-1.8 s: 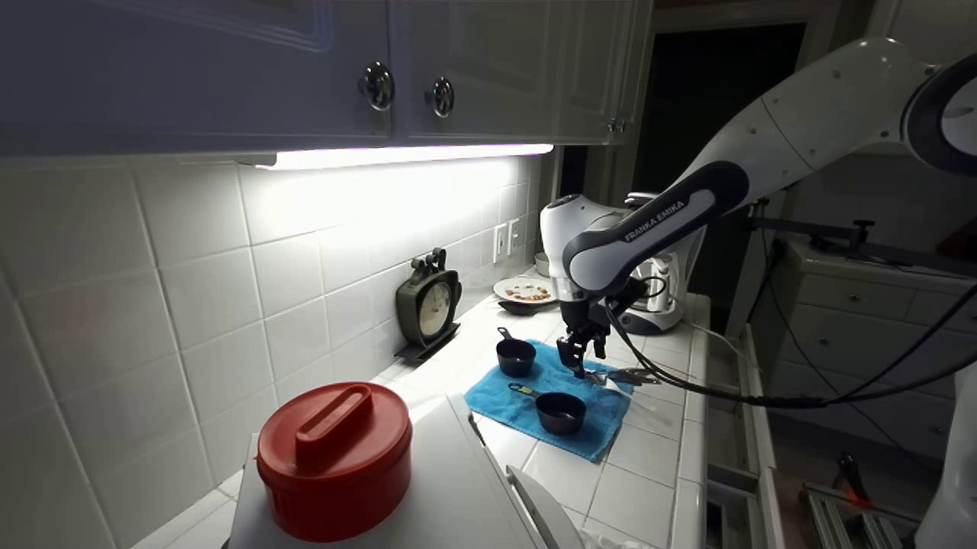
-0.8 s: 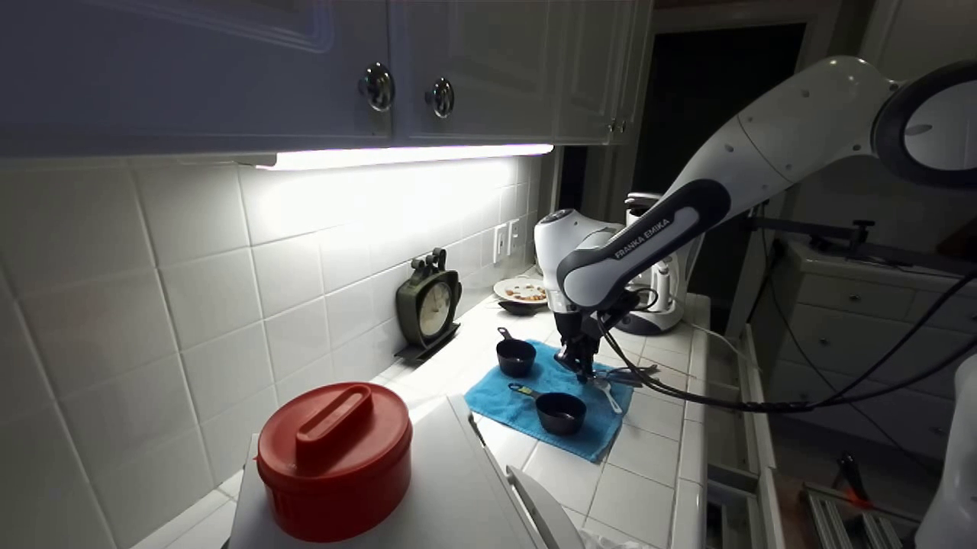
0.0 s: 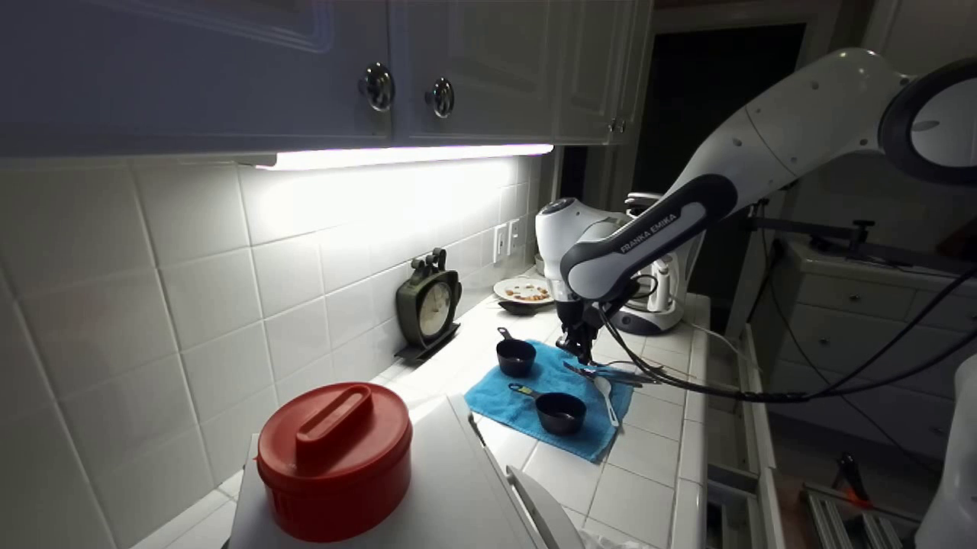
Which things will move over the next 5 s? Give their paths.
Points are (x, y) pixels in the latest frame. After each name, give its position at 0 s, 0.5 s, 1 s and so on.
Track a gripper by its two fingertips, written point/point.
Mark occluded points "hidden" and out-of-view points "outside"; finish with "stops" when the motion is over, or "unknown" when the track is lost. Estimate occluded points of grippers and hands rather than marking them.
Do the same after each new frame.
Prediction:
gripper: (587, 359)/(585, 361) (589, 352)/(588, 354) (584, 350)/(583, 352) (576, 356)/(574, 358) (577, 346)/(559, 357) (579, 329)/(547, 344) (592, 347)/(556, 357) (619, 360)/(580, 366) (624, 376)/(586, 379) (621, 388)/(590, 389) (611, 395)/(602, 395)

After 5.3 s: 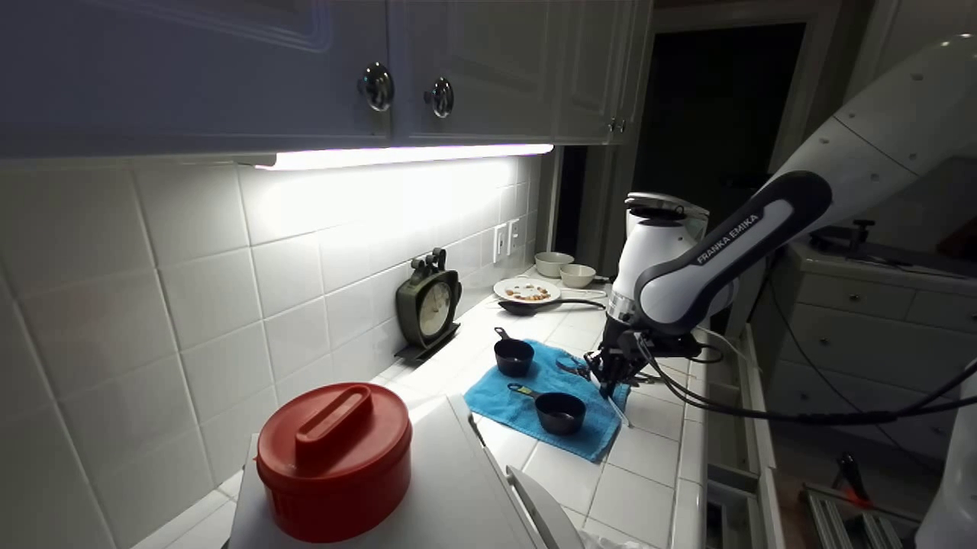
white plastic spoon: (609, 400) (608, 391) (615, 382) (617, 377) (608, 378) (602, 379) (607, 383) (611, 387) stops
gripper: (606, 394)/(604, 394) (606, 386)/(604, 387) (620, 382)/(619, 383) (616, 372)/(615, 373) (605, 375)/(604, 376) (604, 377)/(603, 379) (607, 377)/(607, 379) (615, 378)/(613, 386) (614, 355)/(606, 378) (619, 337)/(601, 356) (634, 322)/(614, 337)

